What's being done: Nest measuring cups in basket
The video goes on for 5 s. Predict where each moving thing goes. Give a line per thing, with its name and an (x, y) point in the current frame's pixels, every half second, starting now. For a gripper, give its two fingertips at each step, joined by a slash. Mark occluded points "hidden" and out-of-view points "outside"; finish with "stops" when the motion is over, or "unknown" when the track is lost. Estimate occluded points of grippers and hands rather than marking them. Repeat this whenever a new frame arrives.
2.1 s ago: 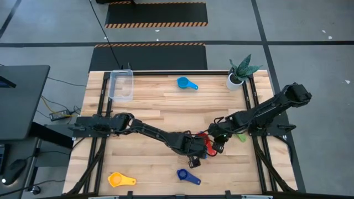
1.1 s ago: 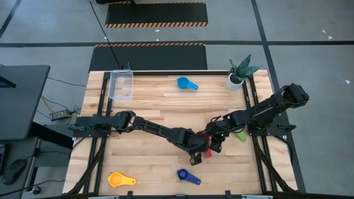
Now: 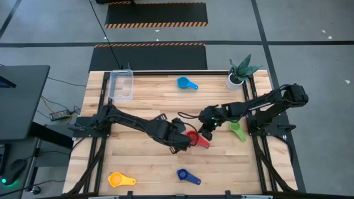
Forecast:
robot's left gripper: (172, 132)/(172, 132) (169, 126)/(169, 126) (165, 118)/(165, 118) (165, 95)/(165, 97) (174, 78)/(175, 81) (178, 81)/(177, 84) (182, 85)/(181, 88) (185, 84)/(184, 87) (184, 86)/(184, 88) stops
robot's right gripper: (198, 132)/(198, 132) (207, 119)/(207, 119) (214, 108)/(214, 108) (219, 90)/(219, 90) (221, 79)/(221, 79) (228, 66)/(228, 66) (231, 58)/(232, 58) stops

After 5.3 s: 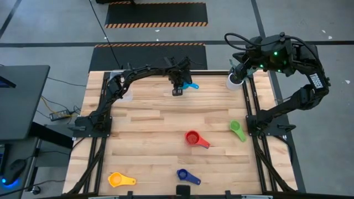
light blue measuring cup: (187, 84) (191, 101) (194, 121) (196, 127) (199, 133) (197, 138) stops
robot's left gripper: (182, 87)/(182, 87) (185, 104)/(185, 104) (187, 124)/(187, 124) (193, 138)/(193, 138) (192, 138)/(192, 138) (191, 140)/(191, 142) (191, 138)/(192, 142) (186, 137)/(186, 138) (167, 131)/(167, 131) (155, 148)/(155, 148) (144, 157)/(144, 157)
robot's right gripper: (233, 56)/(233, 56) (234, 54)/(234, 54) (238, 49)/(238, 49) (239, 47)/(239, 47) (239, 47)/(239, 47) (238, 47)/(238, 47) (236, 51)/(236, 51) (239, 68)/(239, 68) (243, 74)/(243, 74) (236, 80)/(236, 80) (231, 81)/(231, 81)

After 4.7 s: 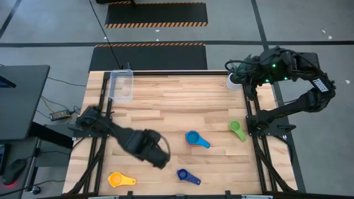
yellow measuring cup: (121, 180) (121, 180) hidden (121, 180) (121, 180) (121, 180) (121, 179) (121, 178) (121, 177) (127, 166) (158, 140)
robot's left gripper: (152, 154)/(152, 154) (134, 162)/(134, 162) (118, 174)/(119, 174) (118, 185)/(121, 187) (117, 185)/(121, 188) (116, 186)/(119, 189) (116, 183)/(119, 186) (117, 182)/(120, 185) (118, 182)/(119, 184) (128, 171)/(128, 172) (159, 146)/(159, 147)
robot's right gripper: (234, 81)/(234, 81) (230, 82)/(230, 82) (223, 83)/(223, 83) (216, 87)/(216, 87) (213, 88)/(213, 87) (212, 86)/(212, 86) (211, 85)/(211, 85) (210, 83)/(210, 83) (210, 84)/(210, 84) (210, 84)/(210, 84) (220, 81)/(220, 81)

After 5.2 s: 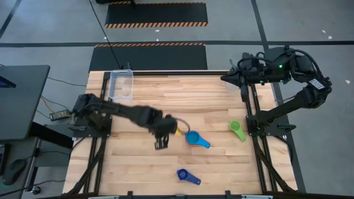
yellow measuring cup: (170, 129) (185, 120) (196, 129) (194, 134) stops
robot's left gripper: (165, 134)/(165, 134) (184, 125)/(184, 125) (196, 135)/(196, 136) (193, 139)/(193, 140) (191, 139)/(191, 140) (193, 137)/(193, 141) (183, 138)/(183, 141) (173, 137)/(173, 140) (169, 136)/(169, 138) stops
robot's right gripper: (221, 79)/(221, 78) (226, 70)/(226, 70) (237, 72)/(237, 72) (232, 93)/(232, 92) (232, 103)/(232, 103) (233, 104)/(233, 104) (236, 115)/(236, 114) (238, 116)/(238, 114) (239, 118)/(241, 115) (229, 125)/(232, 123) (230, 126)/(233, 124)

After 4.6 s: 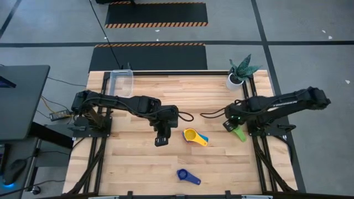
green measuring cup: (237, 130) (237, 130) (241, 124) (230, 122) (213, 128) (200, 135) (198, 136) stops
robot's left gripper: (169, 135)/(169, 138) (170, 134)/(169, 137) (169, 134)/(169, 137) (157, 126)/(157, 129) (140, 117)/(141, 119) (126, 110)/(127, 113) (119, 104)/(120, 107) (119, 104)/(119, 107) (119, 104)/(119, 107) (137, 118)/(138, 120) (164, 152)/(164, 155)
robot's right gripper: (230, 126)/(233, 124) (230, 125)/(233, 123) (231, 125)/(231, 124) (219, 126)/(219, 125) (195, 129)/(195, 128) (189, 137)/(190, 136) (187, 135)/(187, 135) (186, 136)/(189, 134) (191, 130)/(192, 130) (200, 114)/(200, 114) (227, 108)/(227, 108)

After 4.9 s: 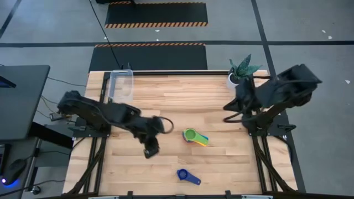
dark blue measuring cup: (188, 176) (188, 176) (188, 176) (188, 176) (188, 176) (188, 176) (188, 176) (190, 165) (193, 155) (195, 146) (197, 137)
robot's left gripper: (159, 146)/(159, 149) (171, 169)/(171, 170) (179, 169)/(180, 173) (183, 182)/(180, 187) (182, 175)/(178, 180) (181, 174)/(178, 177) (181, 173)/(178, 176) (183, 170)/(182, 170) (181, 151)/(181, 151) (186, 137)/(186, 137) (187, 138)/(187, 139)
robot's right gripper: (224, 108)/(224, 108) (229, 115)/(229, 114) (228, 119)/(228, 119) (228, 118)/(228, 117) (227, 116)/(227, 116) (227, 116)/(227, 116) (227, 116)/(227, 116) (228, 117)/(228, 116) (228, 105)/(228, 105) (226, 94)/(226, 94) (225, 92)/(225, 92)

